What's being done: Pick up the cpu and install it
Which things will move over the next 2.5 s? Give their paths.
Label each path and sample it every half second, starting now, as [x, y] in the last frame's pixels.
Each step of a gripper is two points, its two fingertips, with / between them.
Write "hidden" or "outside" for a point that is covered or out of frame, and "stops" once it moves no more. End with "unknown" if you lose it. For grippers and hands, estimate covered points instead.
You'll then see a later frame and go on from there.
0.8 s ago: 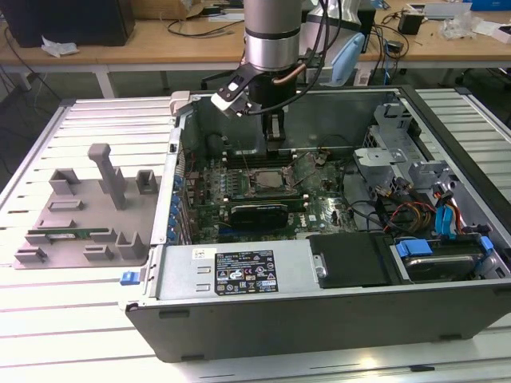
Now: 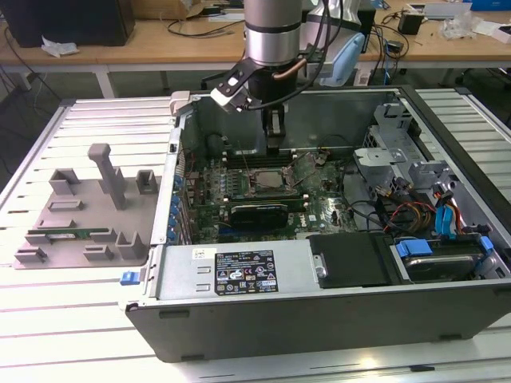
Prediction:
gripper: [273, 156]/[273, 155] [273, 154]/[273, 154] [281, 154]/[281, 154] [283, 154]/[283, 153] [288, 154]/[288, 153] [298, 153]/[298, 153]

